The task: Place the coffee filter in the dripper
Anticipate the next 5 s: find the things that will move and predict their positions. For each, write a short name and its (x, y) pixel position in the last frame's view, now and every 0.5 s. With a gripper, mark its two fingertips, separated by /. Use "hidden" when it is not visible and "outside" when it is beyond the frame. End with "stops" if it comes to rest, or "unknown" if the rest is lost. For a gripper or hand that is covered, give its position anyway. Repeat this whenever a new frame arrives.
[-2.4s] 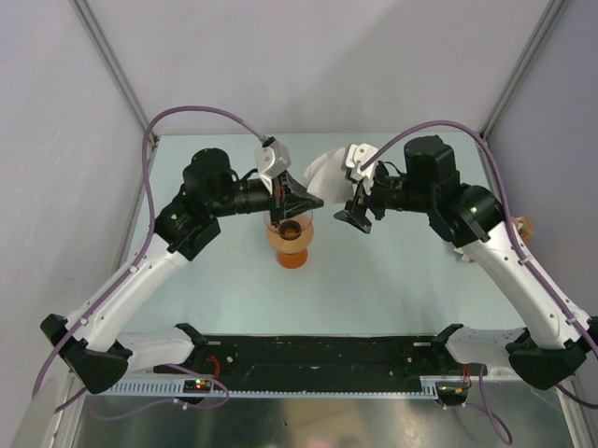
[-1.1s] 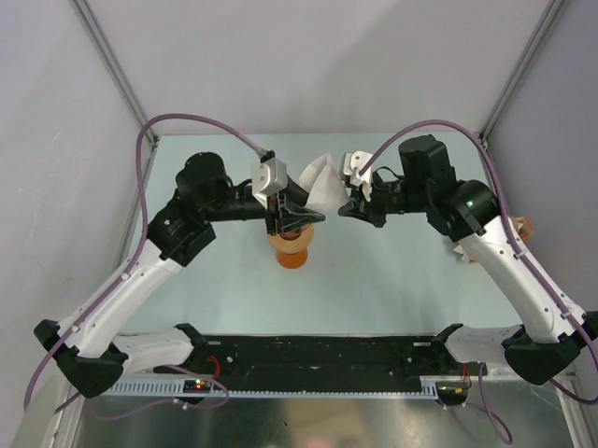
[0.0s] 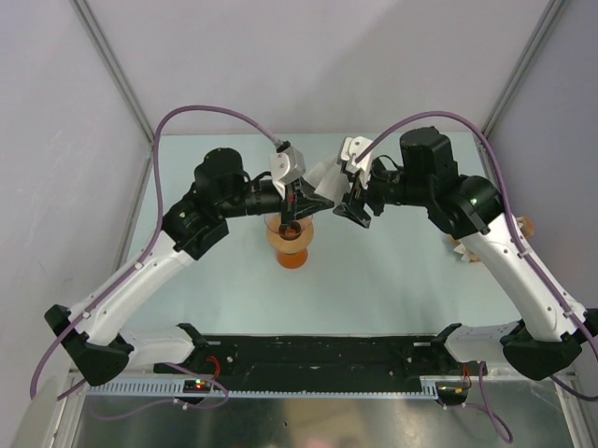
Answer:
white paper coffee filter: (327, 181) (327, 184) (328, 184) (335, 177) (333, 178) (332, 181) (330, 188) (328, 187) (327, 188) (329, 190) (330, 195)
robot's left gripper: (334, 203)/(334, 203) (335, 207)/(335, 207) (334, 206)/(334, 206) (336, 191)/(336, 191) (337, 189)/(337, 189) (331, 182)/(334, 196) (309, 165)/(320, 207) (324, 163)/(332, 198) (330, 178)/(333, 194) (330, 180)/(330, 180) (329, 188)/(329, 188)
robot's right gripper: (334, 210)/(343, 180) (331, 210)/(335, 191) (335, 214)/(342, 183) (333, 211)/(342, 173) (330, 196)/(334, 181) (332, 202)/(334, 191) (334, 206)/(334, 199) (329, 204)/(331, 194) (328, 202)/(329, 195) (328, 210)/(331, 190) (342, 201)/(344, 180)

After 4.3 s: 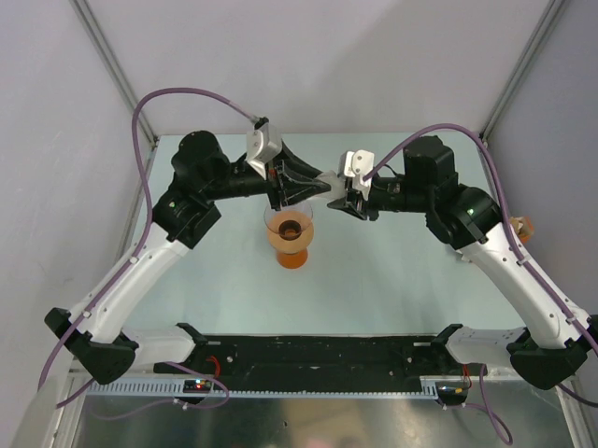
white paper coffee filter: (328, 188) (329, 193) (331, 193) (332, 189) (330, 191) (326, 194) (333, 169) (330, 155) (326, 165) (324, 170) (323, 173)
robot's left gripper: (329, 177)/(330, 184) (329, 186)/(329, 186) (329, 187)/(329, 187) (327, 178)/(328, 187) (332, 166)/(335, 196) (338, 184)/(338, 184) (294, 123)/(307, 152) (287, 145)/(295, 173) (298, 160)/(302, 197) (315, 179)/(315, 213) (318, 189)/(319, 201)
robot's right gripper: (328, 204)/(329, 195) (340, 205)/(345, 176) (339, 203)/(341, 185) (341, 193)/(341, 193) (339, 196)/(339, 196) (337, 199)/(337, 199) (347, 178)/(347, 178) (344, 165)/(344, 165) (341, 177)/(341, 177) (338, 184)/(338, 184) (338, 185)/(338, 185)

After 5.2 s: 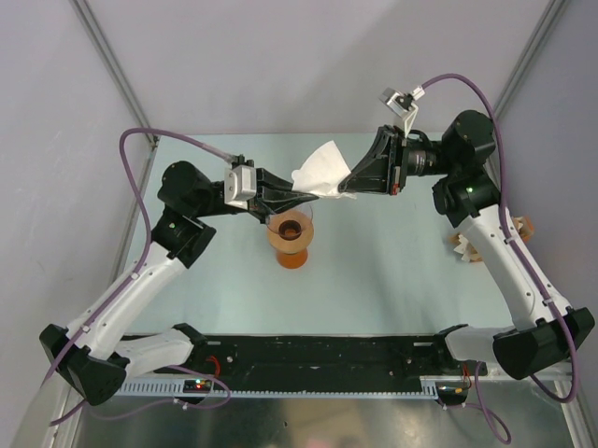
white paper coffee filter: (323, 174) (328, 178) (328, 195) (323, 198) (327, 202) (328, 206) (324, 206) (325, 207) (326, 208) (324, 203) (324, 204)
robot's left gripper: (319, 194)/(319, 194) (319, 196)/(319, 196) (319, 211)/(319, 211) (313, 200)/(315, 220) (255, 174)/(272, 199) (291, 178)/(297, 197) (301, 184)/(305, 205) (304, 182)/(309, 207) (306, 182)/(309, 209) (308, 181)/(309, 208) (294, 171)/(297, 190)
robot's right gripper: (339, 185)/(339, 185) (360, 162)/(366, 141) (341, 194)/(343, 179) (336, 202)/(336, 202) (352, 199)/(352, 199) (346, 206)/(346, 206) (343, 209)/(343, 209) (345, 206)/(345, 205) (345, 203)/(345, 200) (344, 201)/(344, 201) (345, 208)/(345, 208)

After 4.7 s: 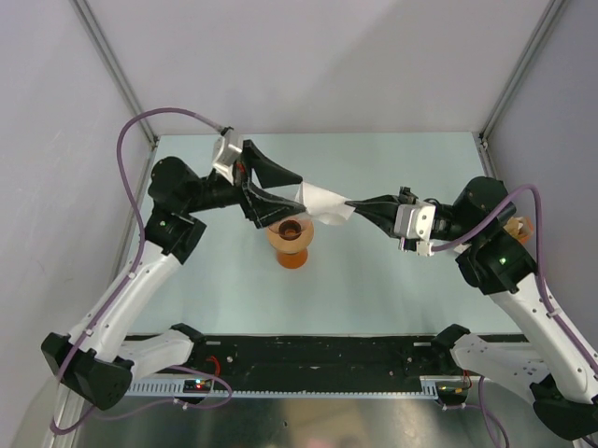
white paper coffee filter: (324, 203) (324, 204) (323, 205) (322, 214) (321, 222) (321, 223) (318, 214) (316, 200) (319, 186) (320, 177) (320, 175)
robot's left gripper: (302, 179)/(305, 205) (295, 172)/(297, 189) (302, 177)/(303, 194) (309, 179)/(311, 206) (312, 196)/(314, 218) (313, 204)/(313, 221) (314, 213)/(314, 213) (300, 174)/(300, 174) (305, 166)/(305, 166) (311, 166)/(311, 166) (311, 163)/(311, 163)
robot's right gripper: (345, 204)/(345, 204) (344, 208)/(344, 208) (344, 206)/(344, 206) (342, 211)/(342, 211) (341, 221)/(341, 221) (337, 219)/(337, 219) (336, 224)/(337, 217) (359, 195)/(369, 179) (359, 155)/(363, 153) (350, 156)/(352, 156) (347, 157)/(347, 157)

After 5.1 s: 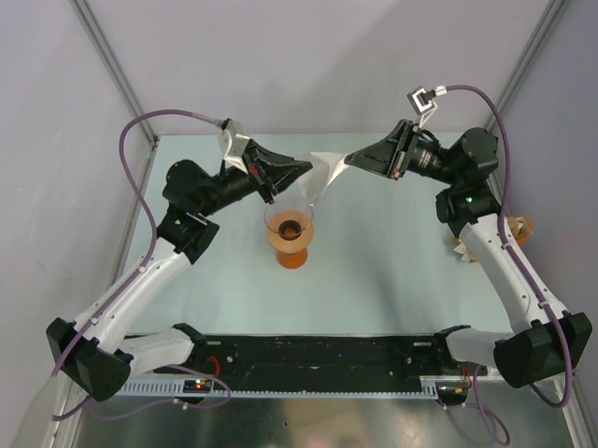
white paper coffee filter: (320, 175) (321, 179) (319, 199) (318, 202) (317, 195) (316, 192) (318, 197) (302, 192) (290, 206) (292, 213) (287, 215)
robot's left gripper: (311, 162)/(311, 162) (308, 166)/(313, 182) (315, 168)/(321, 191) (316, 188)/(316, 188) (312, 173)/(312, 173) (313, 175)/(313, 175) (316, 184)/(316, 184) (297, 165)/(297, 165) (281, 192)/(281, 192) (275, 205)/(278, 204) (243, 171)/(267, 165)
robot's right gripper: (346, 157)/(346, 157) (348, 163)/(348, 163) (341, 183)/(341, 183) (344, 182)/(344, 182) (341, 178)/(341, 178) (339, 172)/(339, 172) (342, 172)/(342, 172) (358, 153)/(367, 156) (343, 178)/(358, 171) (341, 184)/(356, 175) (317, 190)/(324, 178)

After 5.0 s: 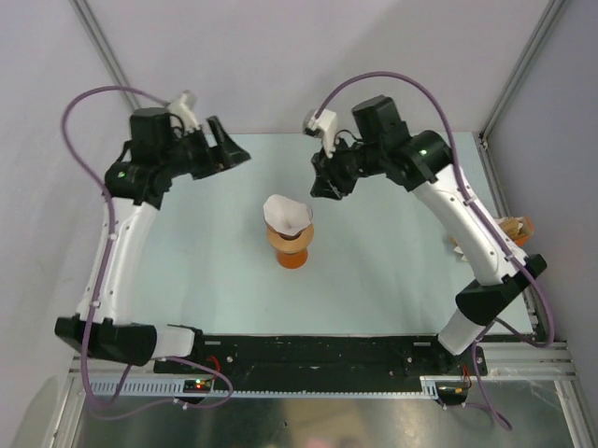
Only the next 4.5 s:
robot's left gripper: (228, 164)/(251, 156) (206, 183)/(220, 173) (193, 179)/(207, 168) (193, 182)/(206, 171) (193, 182)/(206, 172) (193, 184)/(207, 173) (193, 184)/(208, 173) (195, 183)/(209, 172) (209, 178)/(222, 173) (218, 154)/(243, 160)
robot's right gripper: (312, 193)/(316, 186) (283, 221)/(283, 221) (289, 228)/(289, 228) (289, 233)/(291, 229) (290, 232)/(291, 229) (289, 234)/(291, 228) (288, 230)/(289, 224) (283, 221)/(286, 214) (296, 189)/(299, 183) (377, 151)/(385, 147)

